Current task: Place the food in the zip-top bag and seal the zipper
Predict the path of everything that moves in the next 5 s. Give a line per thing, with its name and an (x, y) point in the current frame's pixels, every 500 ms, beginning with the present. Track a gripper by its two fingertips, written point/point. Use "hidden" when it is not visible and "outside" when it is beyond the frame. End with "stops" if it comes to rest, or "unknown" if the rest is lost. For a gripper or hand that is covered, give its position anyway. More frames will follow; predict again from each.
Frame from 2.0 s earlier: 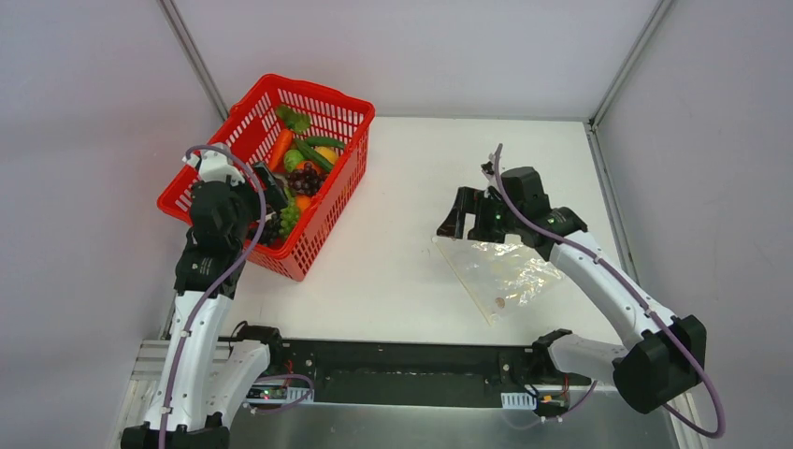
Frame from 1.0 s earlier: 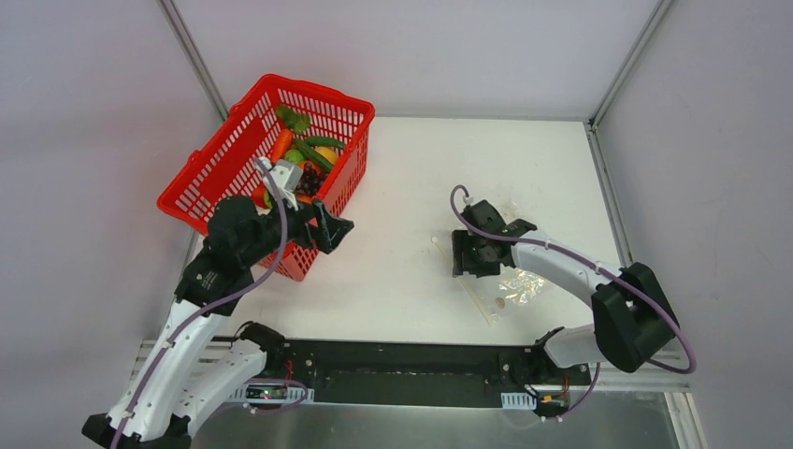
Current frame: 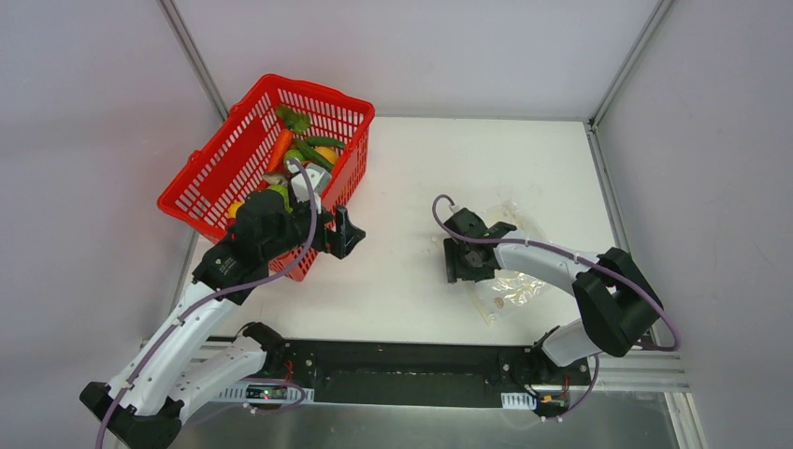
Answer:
clear zip-top bag: (499, 262) (499, 262) (499, 262) (499, 261) (499, 260) (505, 262) (513, 267) (483, 255) (474, 252) (466, 249) (459, 246)
robot's left gripper: (335, 214)/(365, 231) (337, 215)/(367, 232) (340, 217)/(370, 234) (345, 217)/(374, 234) (346, 219)/(375, 236) (342, 216)/(372, 234) (343, 217)/(373, 234) (369, 222)/(398, 239) (404, 240)/(429, 248) (418, 242)/(426, 245) (430, 243)/(430, 243)
robot's right gripper: (452, 280)/(474, 278) (461, 279)/(470, 278) (464, 275)/(464, 275) (454, 272)/(478, 271) (465, 288)/(485, 289) (471, 288)/(474, 288) (466, 281)/(466, 281) (438, 262)/(438, 262) (432, 259)/(433, 259) stops

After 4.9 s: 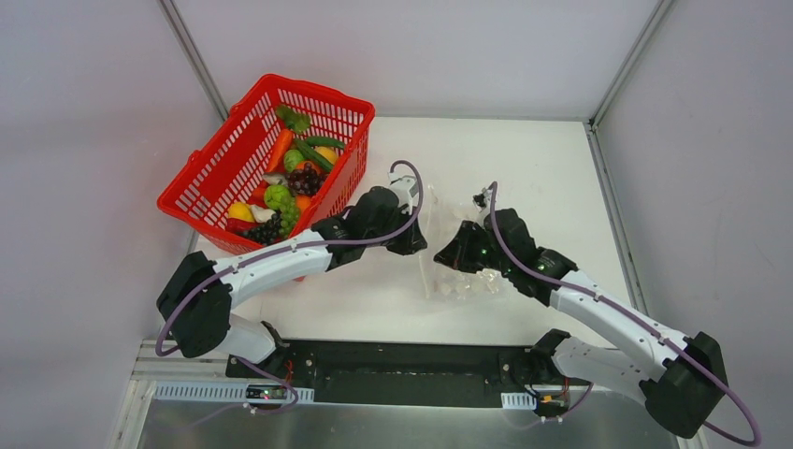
red plastic basket: (269, 175) (269, 175) (269, 175) (269, 175) (269, 175) (269, 175) (269, 175) (272, 177) (294, 189) (311, 198) (310, 198)
clear zip-top bag: (460, 246) (455, 249) (450, 251) (446, 247) (439, 237) (446, 241) (453, 245) (460, 248) (473, 248) (484, 248) (484, 249)
green grape bunch: (289, 217) (289, 217) (289, 217) (289, 217) (289, 217) (289, 217) (289, 217) (292, 219) (317, 234) (335, 245) (335, 245)
dark red grape bunch: (305, 181) (305, 181) (305, 181) (305, 181) (305, 181) (305, 181) (305, 181) (308, 183) (333, 197) (350, 207) (350, 207)
robot's left gripper: (427, 244)/(427, 244) (435, 242)/(435, 242) (430, 243)/(431, 243) (428, 243)/(428, 243) (389, 229)/(389, 229) (395, 223)/(417, 232) (365, 200)/(400, 213) (291, 177)/(332, 180) (334, 202)/(364, 208) (379, 225)/(406, 240) (323, 199)/(359, 203)
robot's right gripper: (435, 257)/(436, 257) (439, 242)/(445, 244) (439, 239)/(443, 240) (438, 242)/(438, 242) (456, 234)/(456, 234) (456, 231)/(456, 231) (449, 227)/(449, 227) (446, 233)/(447, 233) (459, 229)/(459, 229) (477, 226)/(477, 226) (474, 230)/(474, 230)

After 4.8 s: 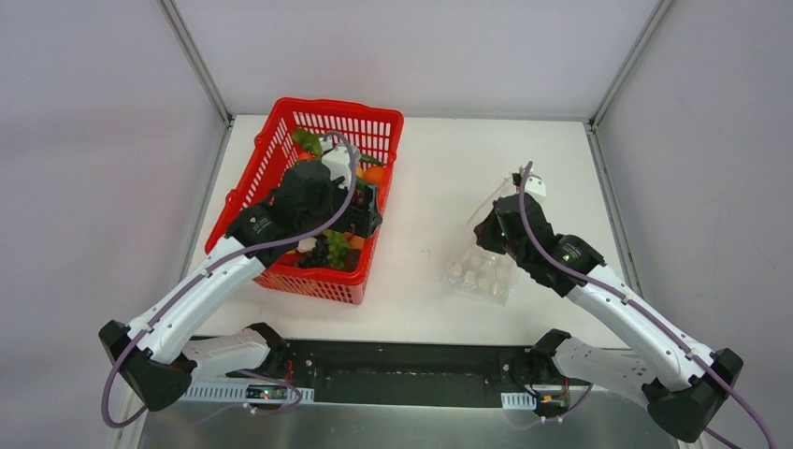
clear zip-top bag: (484, 249) (482, 250) (480, 250) (478, 251) (477, 251) (476, 252) (476, 252) (475, 252) (473, 252) (471, 253) (465, 255)
green grape bunch: (335, 246) (336, 245) (337, 244) (338, 243) (338, 243) (339, 243) (339, 244) (335, 236) (335, 219) (361, 214) (393, 221)
robot's left gripper: (342, 202)/(378, 214) (320, 194)/(355, 193) (365, 215)/(391, 225) (354, 207)/(386, 223) (307, 205)/(343, 204) (324, 222)/(350, 220) (334, 229)/(346, 228) (337, 220)/(340, 220) (332, 201)/(335, 201) (375, 194)/(377, 195) (436, 202)/(438, 203)
robot's right gripper: (477, 228)/(477, 228) (470, 234)/(470, 234) (469, 234)/(469, 234) (471, 233)/(471, 233) (469, 234)/(469, 234) (467, 235)/(468, 235) (467, 235)/(467, 235) (466, 235)/(466, 235) (464, 236)/(464, 236) (462, 236)/(462, 236) (453, 237)/(453, 237)

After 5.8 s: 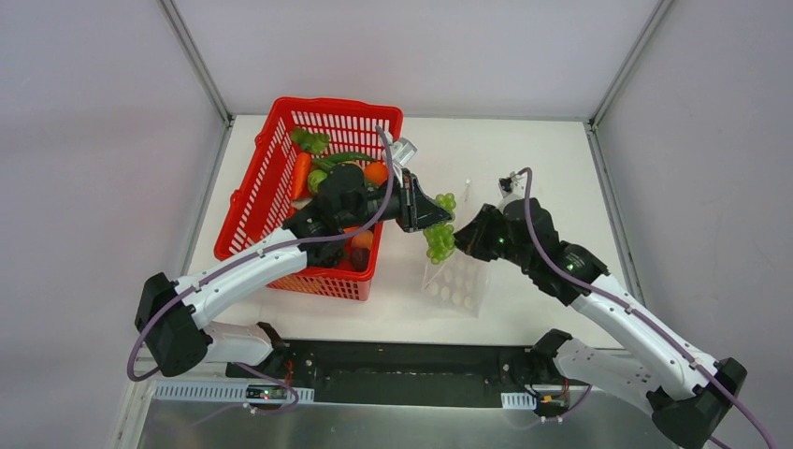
clear zip-top bag: (457, 257) (450, 258) (444, 257) (441, 257) (442, 260) stops
green grape bunch: (440, 231) (432, 237) (429, 240) (436, 253) (456, 271) (464, 274) stops
robot's left gripper: (450, 212)/(452, 213) (437, 221)/(439, 222) (440, 222)/(442, 224) (434, 220)/(444, 226) (430, 215)/(451, 230) (378, 186)/(413, 205) (310, 181)/(349, 182) (321, 183)/(355, 182) (326, 189)/(351, 188) (328, 198)/(350, 197) (340, 194)/(341, 194)

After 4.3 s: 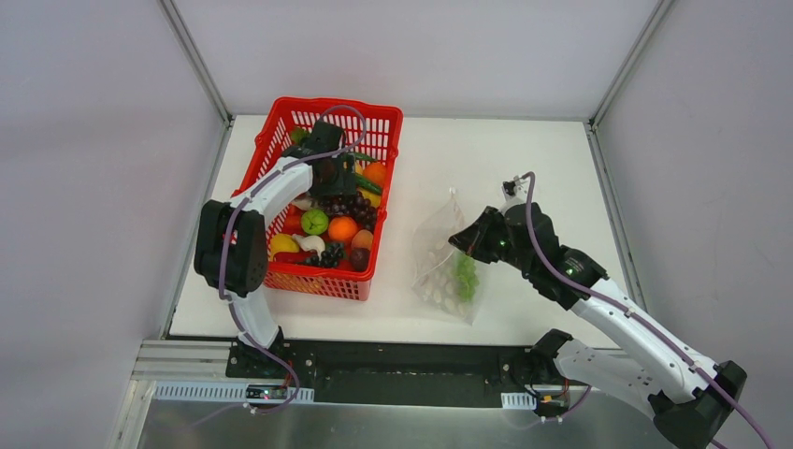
dark red grape bunch: (348, 207) (345, 206) (342, 205) (339, 205) (336, 204) (332, 198) (328, 188) (350, 187) (378, 199) (401, 209) (423, 219)
robot's left gripper: (326, 194)/(352, 194) (340, 198)/(341, 198) (335, 195)/(341, 195) (328, 209)/(352, 210) (336, 206)/(340, 206) (327, 191)/(332, 191) (320, 182)/(326, 182) (342, 179)/(346, 179) (378, 191)/(382, 193) (398, 197)/(402, 199) (427, 209)/(431, 210)

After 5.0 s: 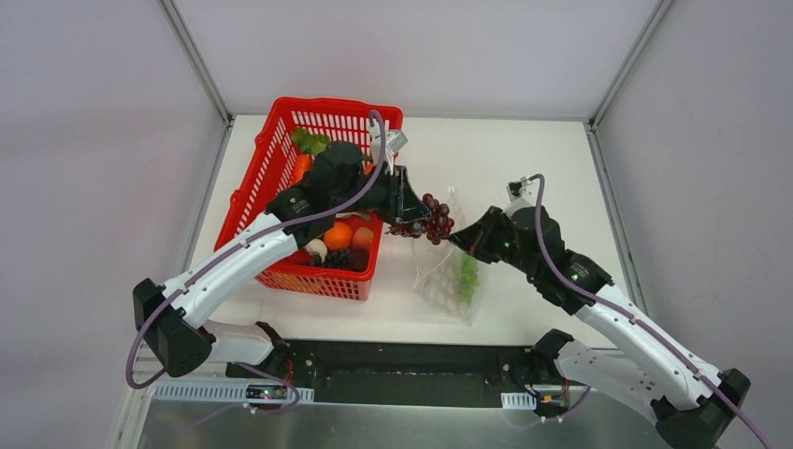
clear zip-top bag: (447, 260) (444, 260) (438, 260) (438, 259) (445, 261) (451, 262) (457, 263) (461, 263) (461, 245) (464, 235) (466, 243)
green grape bunch: (467, 275) (462, 275) (456, 275) (454, 275) (459, 276) (464, 276) (469, 276) (472, 276) (461, 254) (464, 247) (476, 259)
dark red grape bunch: (425, 220) (424, 228) (426, 227) (431, 228) (437, 243) (442, 258) (448, 270) (449, 270) (442, 259) (448, 261) (458, 271)
robot's left gripper: (427, 209)/(430, 211) (427, 218)/(431, 219) (431, 216)/(435, 217) (437, 220)/(443, 222) (435, 215)/(457, 222) (411, 199)/(438, 213) (421, 212)/(447, 227) (428, 233)/(436, 237) (442, 226)/(442, 226) (448, 212)/(448, 212) (440, 221)/(447, 225)
robot's right gripper: (451, 236)/(451, 236) (450, 234)/(450, 234) (444, 233)/(444, 233) (451, 230)/(451, 230) (453, 229)/(453, 229) (458, 232)/(458, 232) (476, 232)/(476, 232) (486, 235)/(486, 235) (484, 234)/(484, 234) (490, 223)/(490, 223) (484, 224)/(484, 224)

